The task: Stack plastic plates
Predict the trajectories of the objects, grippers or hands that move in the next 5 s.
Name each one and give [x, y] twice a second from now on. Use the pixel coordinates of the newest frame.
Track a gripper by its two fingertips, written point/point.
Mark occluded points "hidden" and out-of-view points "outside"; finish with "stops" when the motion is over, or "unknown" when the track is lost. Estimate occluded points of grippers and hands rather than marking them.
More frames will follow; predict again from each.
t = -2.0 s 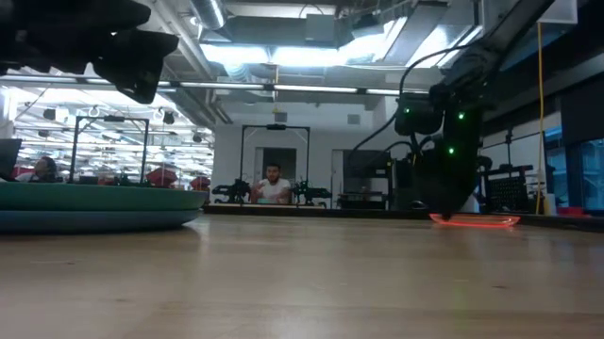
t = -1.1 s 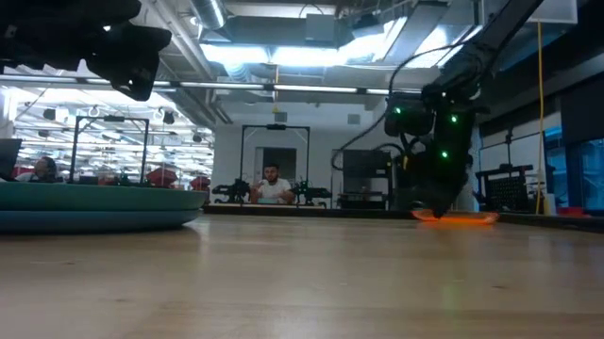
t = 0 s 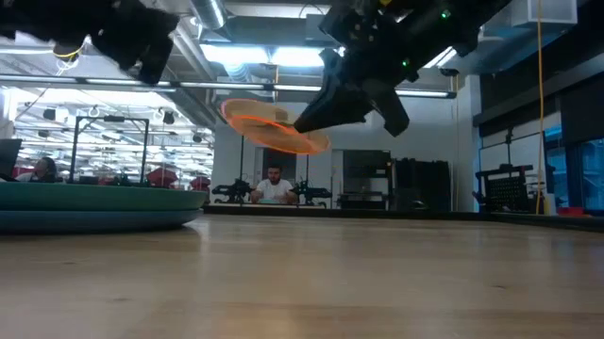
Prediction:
translucent orange plate: [275, 127] [214, 122] [117, 123] [107, 155] hidden hidden hidden hidden hidden hidden hidden
robot's left gripper: [173, 19]/outside outside outside outside outside outside outside outside outside outside outside
robot's right gripper: [299, 129]/[299, 129] [236, 124]/[236, 124] [134, 126]/[134, 126] [124, 155]/[125, 154] [133, 143]/[141, 136] [348, 94]/[336, 104] outside outside outside outside [507, 192]/[506, 192]

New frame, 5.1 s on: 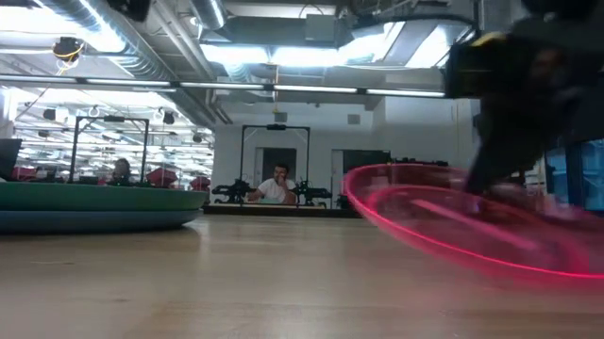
translucent pink plate: [489, 227] [382, 233] [357, 240] [357, 240] [363, 242] [373, 244] [374, 244] [376, 244] [378, 245] [373, 244] [358, 243]
opaque green plate: [89, 197] [89, 197] [89, 197] [89, 197] [93, 197] [102, 198] [105, 198] [107, 198] [110, 198] [113, 198] [119, 198]
opaque blue plate: [83, 220] [83, 220] [83, 220] [83, 220] [87, 221] [95, 221] [98, 221] [100, 221] [102, 221] [106, 221] [110, 222]
robot's left gripper: outside [211, 42]/[194, 30] [240, 116]/[229, 106] [252, 203]/[256, 191] [275, 233]/[288, 225] [280, 225]/[292, 214] [286, 231]/[298, 219] [272, 229]/[284, 214] [282, 223]/[295, 210] [291, 238]/[302, 227] [294, 237]/[296, 235]
robot's right gripper: [471, 192]/[471, 192] [404, 218]/[405, 219] [383, 203]/[390, 211] [376, 197]/[381, 196] [366, 188]/[370, 183] [371, 194]/[375, 191] [375, 199]/[378, 196] [378, 202]/[382, 199] stops

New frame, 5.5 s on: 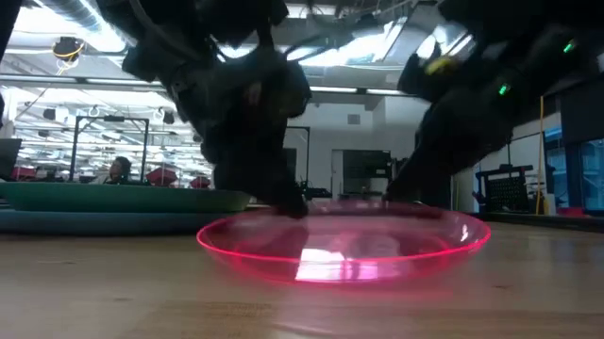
translucent pink plate: [343, 241] [272, 107] [169, 118] [133, 169] hidden hidden hidden hidden hidden hidden hidden
translucent teal plate: hidden hidden hidden hidden hidden hidden hidden hidden hidden [52, 64] [159, 147]
robot's left gripper: [302, 217]/[302, 216] [262, 95]/[262, 95] [169, 88]/[169, 88] [138, 146]/[138, 146] [132, 146]/[132, 147] [61, 118]/[47, 108] outside outside outside [47, 81]/[46, 81] [152, 118]/[152, 118]
robot's right gripper: [391, 197]/[392, 196] [408, 160]/[408, 159] stops

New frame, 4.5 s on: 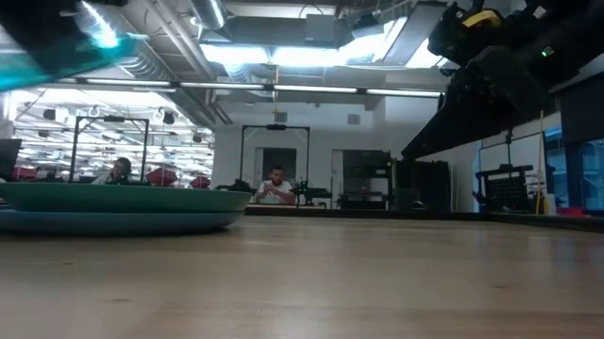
translucent teal plate: [52, 64] [159, 147] [115, 179] hidden hidden hidden hidden hidden hidden hidden hidden
translucent yellow-green plate: hidden hidden hidden hidden hidden hidden hidden [158, 165] [129, 157] hidden hidden
robot's left gripper: [47, 81]/[46, 81] [152, 118]/[152, 118] [121, 158]/[120, 158] [174, 149]/[177, 151] [173, 200]/[179, 205] [173, 211]/[178, 215] [178, 195]/[178, 195] [168, 142]/[168, 142] [96, 131]/[95, 131] [106, 127]/[91, 124] [165, 68]/[160, 63]
robot's right gripper: [405, 156]/[405, 156] [405, 157]/[405, 156] [404, 158]/[406, 159] [400, 169]/[403, 167] [398, 167]/[401, 165] [398, 167]/[402, 165] [398, 168]/[402, 166] [398, 167]/[401, 164] [397, 166]/[400, 163] [387, 145]/[391, 146] [364, 144]/[364, 147]

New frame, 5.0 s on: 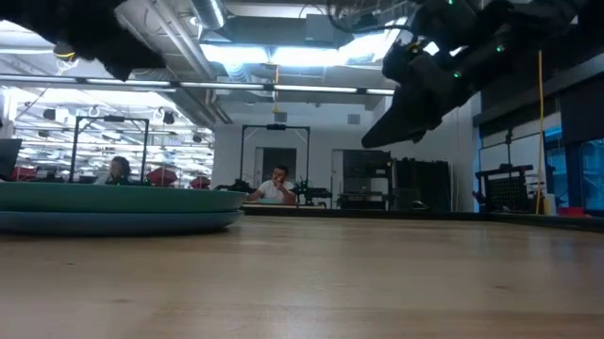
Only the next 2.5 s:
robot's left gripper: [165, 68]/[160, 63] [163, 87]/[162, 87] [150, 80]/[150, 80] [153, 76]/[153, 76] [157, 79]/[157, 79] [157, 79]/[157, 79]
robot's right gripper: [364, 144]/[364, 147] [426, 99]/[425, 100] [470, 84]/[469, 85] [481, 93]/[480, 95] [482, 105]/[481, 106] [482, 105]/[481, 106]

